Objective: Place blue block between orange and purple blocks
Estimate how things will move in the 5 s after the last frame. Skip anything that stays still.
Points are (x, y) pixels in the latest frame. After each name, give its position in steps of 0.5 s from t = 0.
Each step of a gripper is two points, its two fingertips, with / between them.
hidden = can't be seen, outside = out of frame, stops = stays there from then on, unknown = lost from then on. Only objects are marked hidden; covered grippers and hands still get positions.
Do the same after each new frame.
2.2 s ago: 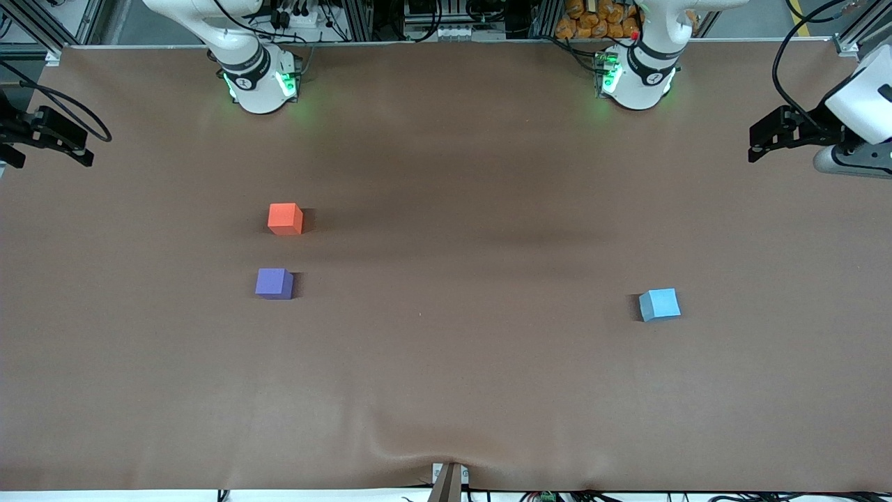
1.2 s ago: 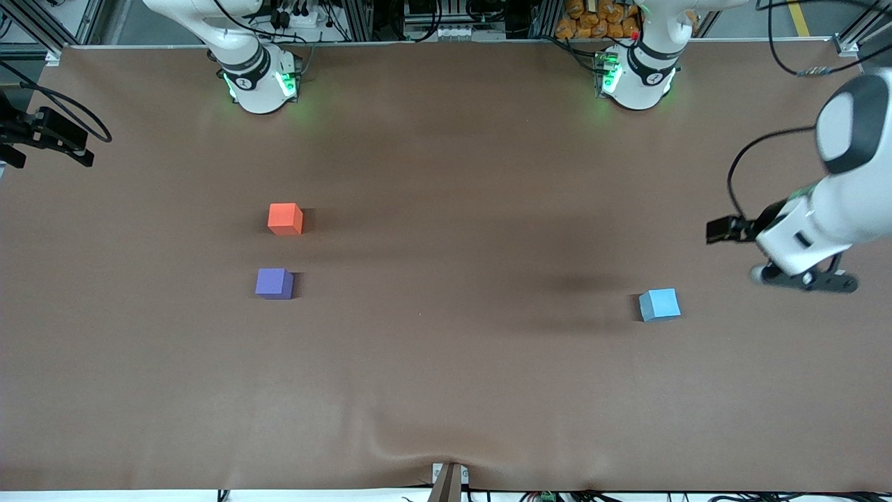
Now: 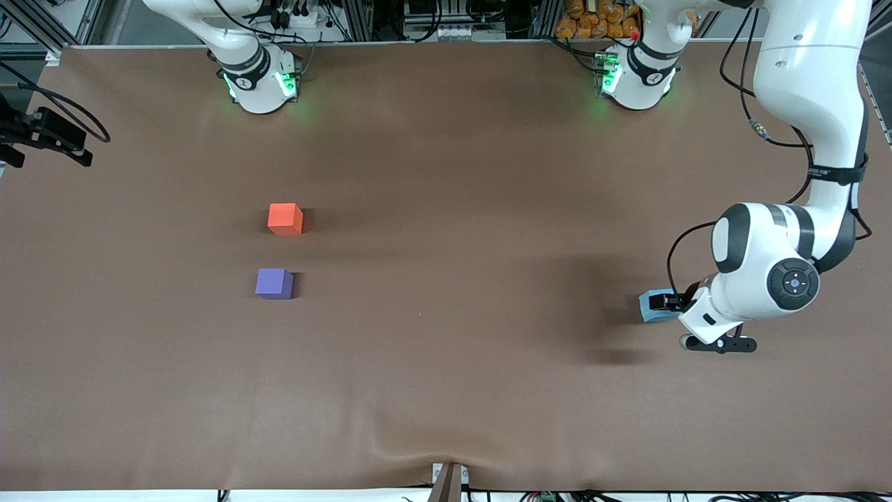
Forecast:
blue block: (659, 304) (659, 304) (657, 309) (652, 322) (572, 281) (492, 240) (455, 228) stops
robot's left gripper: (656, 307)/(696, 307) (644, 307)/(682, 306) (645, 308)/(668, 307) (638, 322)/(663, 323) (552, 293)/(577, 295) (466, 241)/(489, 242) (436, 223)/(461, 225) (427, 212)/(467, 209) (559, 224)/(607, 217) (670, 204)/(723, 203) (764, 178)/(824, 183)
robot's right gripper: (26, 162)/(89, 161) (27, 163)/(89, 162) (24, 163)/(87, 162) (22, 163)/(85, 162) (21, 163)/(84, 162) (22, 164)/(85, 163) (23, 164)/(85, 163) (24, 165)/(86, 164) (99, 187)/(153, 182) (242, 203)/(291, 199) (365, 226)/(405, 224)

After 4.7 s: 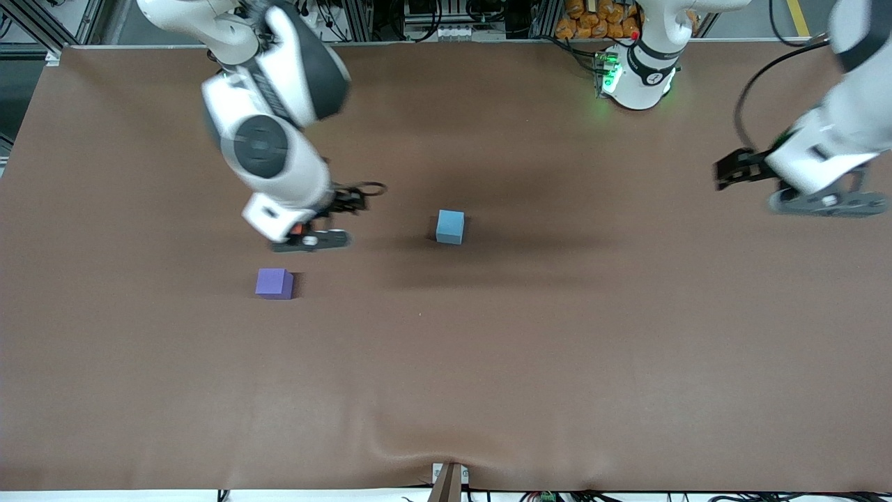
blue block: (450, 227) (450, 227) (450, 227) (450, 227) (443, 234) (332, 251) (272, 243) (271, 247) (273, 248) stops
robot's left gripper: (721, 186)/(777, 189) (756, 172)/(818, 179) (742, 164)/(804, 169) (739, 161)/(798, 164) (745, 162)/(804, 166) (748, 170)/(805, 173) (749, 172)/(807, 174) (752, 172)/(810, 175) (755, 173)/(815, 175) (770, 180)/(830, 180) (761, 200)/(817, 201)
robot's right gripper: (306, 214)/(351, 210) (395, 230)/(433, 229) (422, 229)/(459, 228) (433, 220)/(468, 221) (432, 229)/(452, 231) (322, 246)/(342, 246) (258, 240)/(276, 238) (259, 241)/(276, 239) (259, 244)/(276, 242) (262, 245)/(279, 243) (266, 246)/(283, 245)

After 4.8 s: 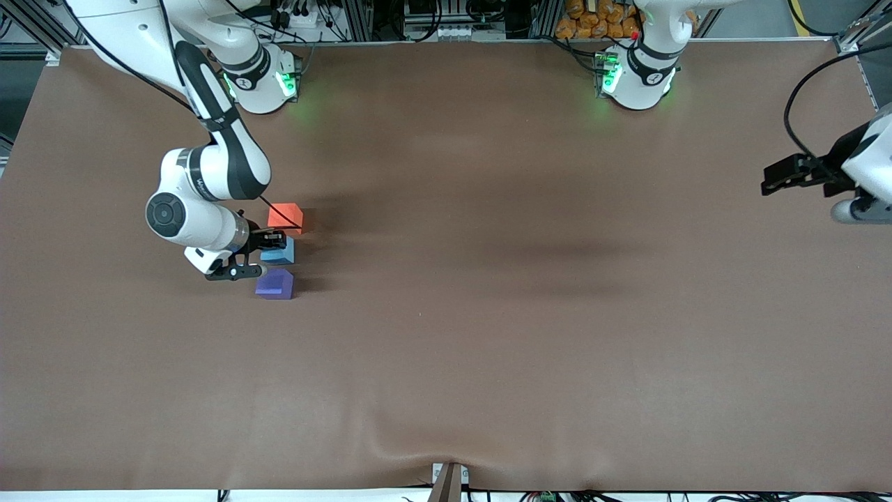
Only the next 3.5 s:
robot's right gripper: (264, 246)/(281, 245) (267, 246)/(284, 245) (258, 245)/(291, 242) (236, 261)/(275, 255) (120, 253)/(169, 247) (94, 217)/(147, 210) (66, 169)/(126, 169) (64, 163)/(122, 165)

